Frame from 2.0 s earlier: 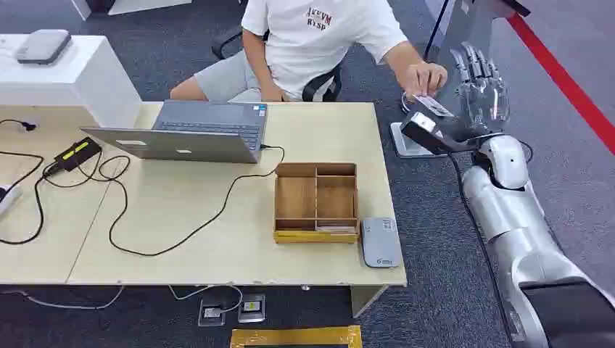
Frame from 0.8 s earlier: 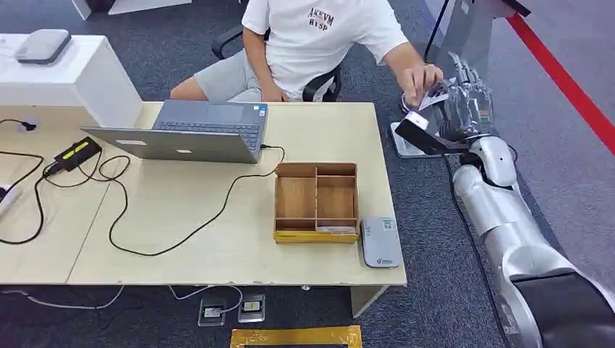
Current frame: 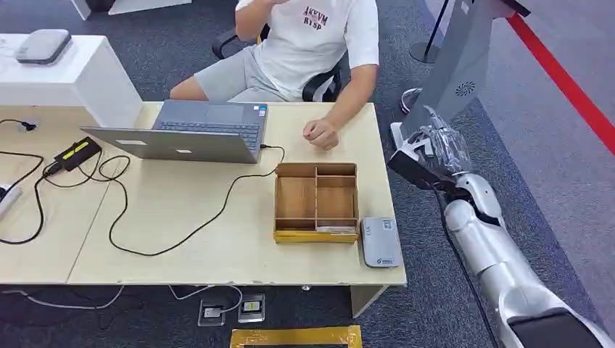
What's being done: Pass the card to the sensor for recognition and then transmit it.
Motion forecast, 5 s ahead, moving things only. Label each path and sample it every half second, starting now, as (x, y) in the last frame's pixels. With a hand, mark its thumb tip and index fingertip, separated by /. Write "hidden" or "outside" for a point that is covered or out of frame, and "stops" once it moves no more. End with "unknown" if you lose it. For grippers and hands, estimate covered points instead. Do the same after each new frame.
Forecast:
white ID card: (416, 145) (411, 174) (400, 207) (395, 218) (391, 228) (383, 234) (386, 233) (391, 230) (393, 220) (405, 184) (412, 111)
five-fingered robot hand: (420, 148)/(412, 137) (415, 177)/(406, 168) (404, 209)/(394, 201) (399, 220)/(390, 212) (394, 231)/(385, 222) (387, 236)/(378, 228) (390, 236)/(381, 228) (395, 233)/(385, 225) (396, 223)/(387, 216) (408, 187)/(399, 178) (416, 115)/(407, 104)
human hand on the left: (282, 0)/(290, 0) (263, 0)/(282, 8) (270, 7)/(284, 20) (264, 34)/(270, 46) (258, 50)/(256, 59) (249, 16)/(245, 17) (245, 2)/(240, 0) (232, 13)/(225, 13) (221, 39)/(208, 46) (231, 53)/(219, 60) (253, 84)/(245, 91)
human hand on the right: (309, 127)/(306, 137) (309, 136)/(306, 147) (307, 135)/(303, 146) (307, 135)/(303, 146) (308, 135)/(303, 146) (308, 135)/(303, 147) (308, 136)/(303, 147) (307, 136)/(303, 147) (307, 136)/(303, 147) (318, 129)/(313, 141) (371, 96)/(364, 110)

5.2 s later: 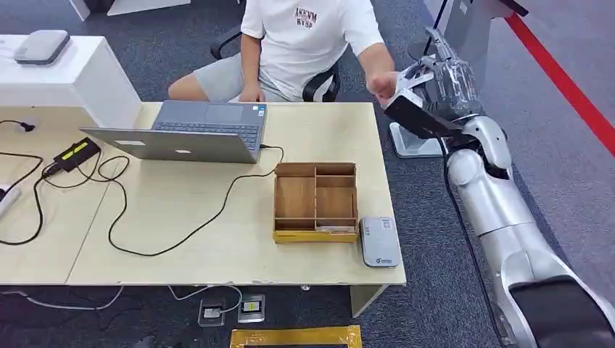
white ID card: (415, 82) (388, 99) (375, 108) (311, 124) (303, 136) hidden hidden hidden hidden hidden hidden
five-fingered robot hand: (419, 87)/(410, 74) (393, 104)/(383, 92) (381, 116)/(374, 94) (373, 109)/(389, 70) (373, 127)/(394, 74) (371, 169)/(388, 106) (366, 196)/(385, 137) (361, 222)/(382, 167) (356, 235)/(373, 182) (351, 240)/(362, 186) (346, 244)/(350, 190)
human hand on the right: (392, 83)/(384, 98) (379, 92)/(370, 102) (372, 100)/(361, 110) (312, 111)/(313, 121) (292, 124)/(293, 133) (280, 132)/(281, 141) (279, 132)/(279, 140) stops

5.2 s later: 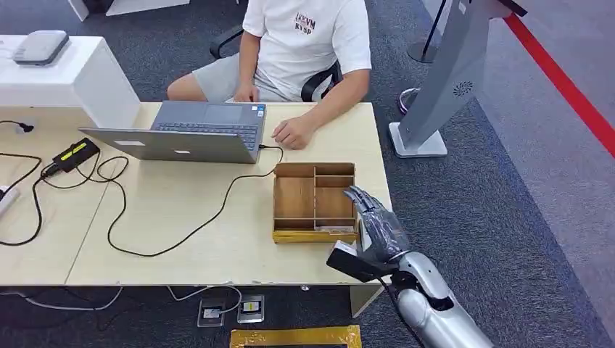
tan printed card: (334, 229) (334, 229) (334, 229) (335, 231) (335, 233) (345, 206) (361, 160) (377, 114) hidden hidden hidden
five-fingered robot hand: (344, 246)/(345, 191) (338, 247)/(339, 194) (332, 247)/(333, 197) (333, 244)/(333, 211) (334, 241)/(333, 225) (345, 212)/(342, 202) (363, 167)/(359, 155) (381, 121)/(376, 108) (379, 105)/(377, 92) (378, 89)/(378, 76) (374, 81)/(377, 61)
human hand on the right: (277, 131)/(276, 140) (277, 131)/(276, 140) (277, 131)/(276, 140) (277, 131)/(276, 140) (277, 131)/(276, 140) (277, 131)/(276, 140) (276, 131)/(275, 140) (276, 131)/(275, 140) (318, 107)/(318, 117) (361, 84)/(361, 94) (377, 78)/(377, 88)

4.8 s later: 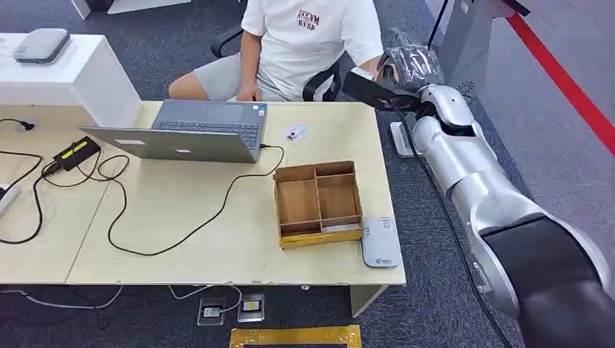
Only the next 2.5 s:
tan printed card: hidden hidden (323, 134) (331, 127) (332, 172) (334, 217)
five-fingered robot hand: (378, 80)/(379, 66) (370, 80)/(377, 41) (363, 77)/(378, 8) (483, 59)/(531, 0) outside outside
human hand on the right: (386, 70)/(386, 81) (358, 94)/(359, 106) (327, 122)/(330, 135) (332, 119)/(331, 134) (337, 167)/(344, 174) (337, 215)/(350, 217)

